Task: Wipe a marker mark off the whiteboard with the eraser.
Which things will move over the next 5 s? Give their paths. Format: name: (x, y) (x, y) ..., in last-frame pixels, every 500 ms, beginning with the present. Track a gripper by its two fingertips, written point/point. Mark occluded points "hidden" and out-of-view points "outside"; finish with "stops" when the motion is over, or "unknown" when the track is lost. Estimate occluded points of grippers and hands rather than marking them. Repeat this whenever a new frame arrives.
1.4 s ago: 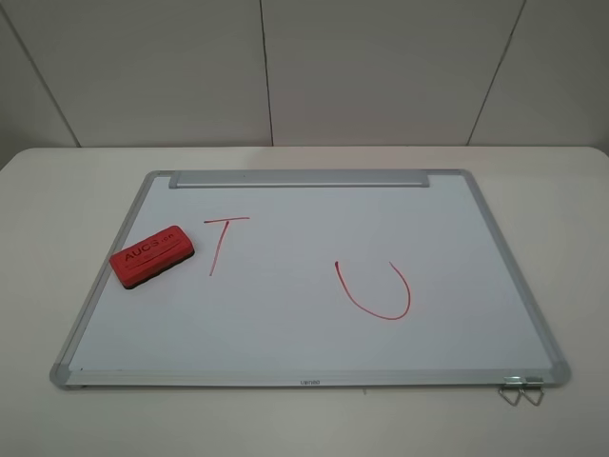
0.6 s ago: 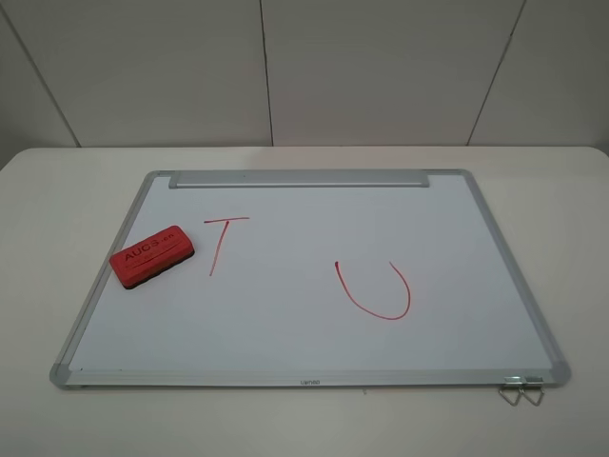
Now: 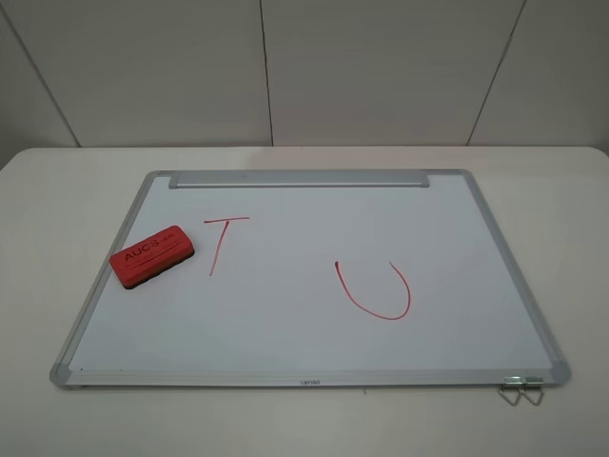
red whiteboard eraser: (152, 257) (152, 257) (152, 257) (152, 257) (152, 257) (152, 257) (152, 257) (152, 257) (152, 257) (152, 253) (152, 240)
black robot gripper: outside outside outside (67, 212)/(78, 218) (113, 236)/(130, 249) (118, 252)/(141, 269) (136, 248)/(164, 269) (140, 247)/(167, 271) (141, 247)/(167, 274) (141, 242)/(167, 269) (138, 230)/(169, 249)

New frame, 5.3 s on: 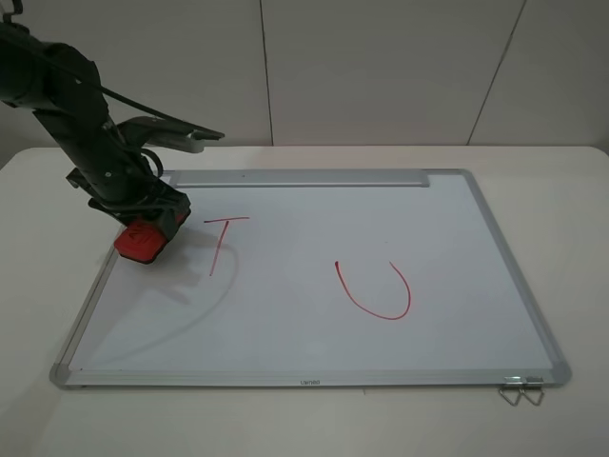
red whiteboard eraser: (152, 232) (174, 232) (201, 233) (235, 238) (234, 245) (164, 262) (189, 264) (229, 271) (255, 276) (247, 262) (249, 251)
black robot gripper: (135, 223)/(170, 236) (156, 227)/(193, 237) (181, 231)/(220, 239) (215, 235)/(254, 245) (213, 240)/(252, 252) (144, 256)/(183, 271) (169, 258)/(208, 273) (209, 265)/(248, 282) (235, 269)/(275, 288) (228, 253)/(269, 273) (229, 242)/(270, 262)

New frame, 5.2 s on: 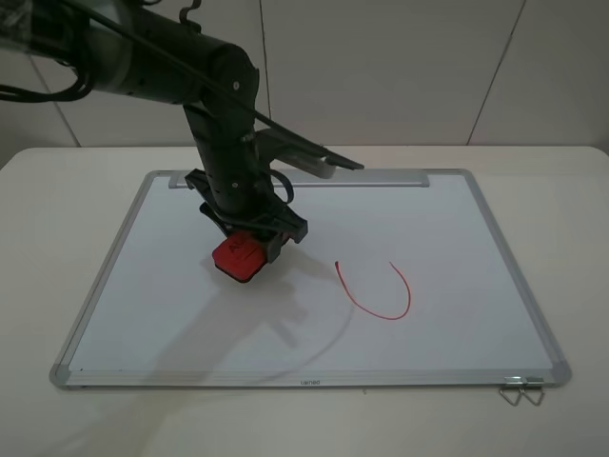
red whiteboard eraser: (251, 249) (173, 274) (129, 289) (134, 290) stops
black robot gripper: (231, 241)/(272, 261) (151, 271)/(198, 282) (104, 288)/(155, 294) (107, 283)/(159, 287) (107, 274)/(163, 277) outside outside outside outside outside outside

